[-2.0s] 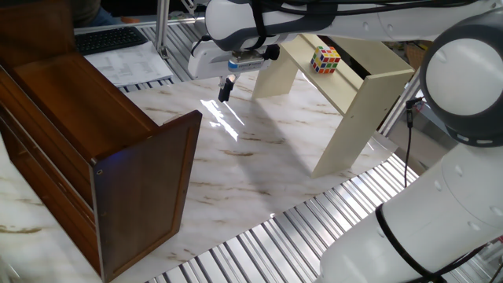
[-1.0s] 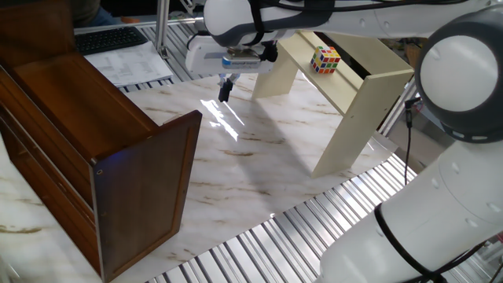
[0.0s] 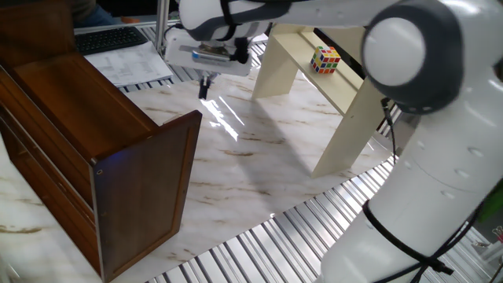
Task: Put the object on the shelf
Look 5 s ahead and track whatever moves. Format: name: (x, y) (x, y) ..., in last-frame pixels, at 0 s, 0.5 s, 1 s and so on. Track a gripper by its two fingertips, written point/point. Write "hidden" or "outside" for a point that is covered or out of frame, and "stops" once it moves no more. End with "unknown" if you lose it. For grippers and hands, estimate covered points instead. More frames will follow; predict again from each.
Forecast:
gripper: (203, 99)/(203, 99) (196, 100)/(196, 100) (195, 100)/(195, 100) (195, 100)/(195, 100) (195, 100)/(195, 100) (190, 100)/(190, 100) (180, 103)/(180, 103) (170, 107)/(170, 107) (167, 109)/(167, 109) (171, 114)/(171, 114) (171, 114)/(171, 114)

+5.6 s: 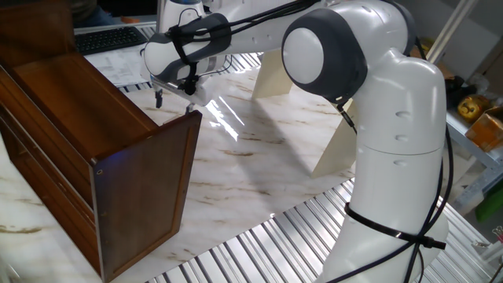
wooden cube: (174, 129) (174, 129) (174, 129) (174, 129) (174, 129) (174, 129) (174, 129) (174, 129) (174, 127) (174, 119) (174, 109)
gripper: (171, 114)/(171, 114) (187, 123)/(163, 111) (187, 130)/(166, 116) (186, 132)/(165, 118) (186, 134)/(165, 120) (186, 134)/(165, 120) (186, 134)/(165, 120) (186, 134)/(165, 120) (184, 128)/(169, 120) (185, 117)/(169, 110) (185, 107)/(167, 101)

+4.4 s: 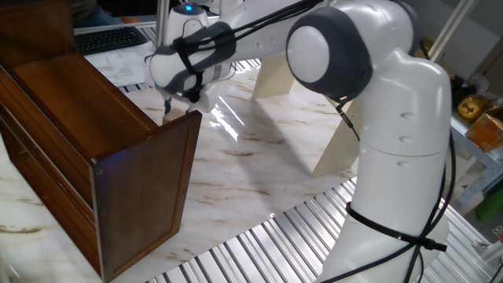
wooden cube: (174, 122) (174, 110) (175, 104) (176, 100) (176, 100) (176, 99) (178, 95) (180, 87) (184, 79) (187, 77) (187, 76)
gripper: (185, 125)/(170, 118) (185, 112)/(168, 106) (186, 103)/(168, 98) (187, 98)/(168, 93) (187, 97)/(168, 93) (187, 96)/(168, 93) (187, 96)/(168, 93) (190, 87)/(170, 83) (194, 78)/(173, 74) (200, 73)/(179, 69) (200, 72)/(179, 68)

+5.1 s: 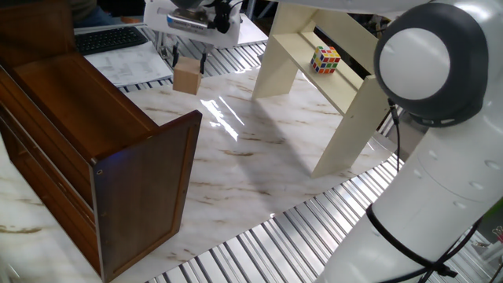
wooden cube: (187, 75) (187, 75) (188, 74) (187, 73) (181, 71) (163, 69) (148, 70) (130, 78) (116, 84) (108, 90) (107, 94)
gripper: (200, 72)/(179, 68) (200, 71)/(178, 67) (199, 70)/(178, 68) (198, 70)/(177, 68) (197, 68)/(175, 66) (181, 65)/(158, 62) (161, 65)/(136, 61) (141, 72)/(115, 67) (134, 79)/(108, 71) (123, 89)/(100, 77) (120, 93)/(99, 81)

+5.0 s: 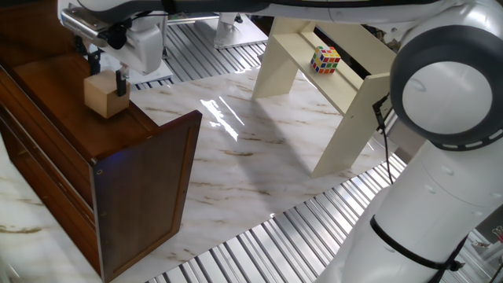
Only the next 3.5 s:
gripper: (120, 93)/(99, 81) (120, 94)/(99, 81) (120, 94)/(99, 81) (124, 96)/(95, 78) (130, 90)/(94, 71) (137, 82)/(97, 66) (160, 65)/(117, 54) (179, 55)/(137, 49)

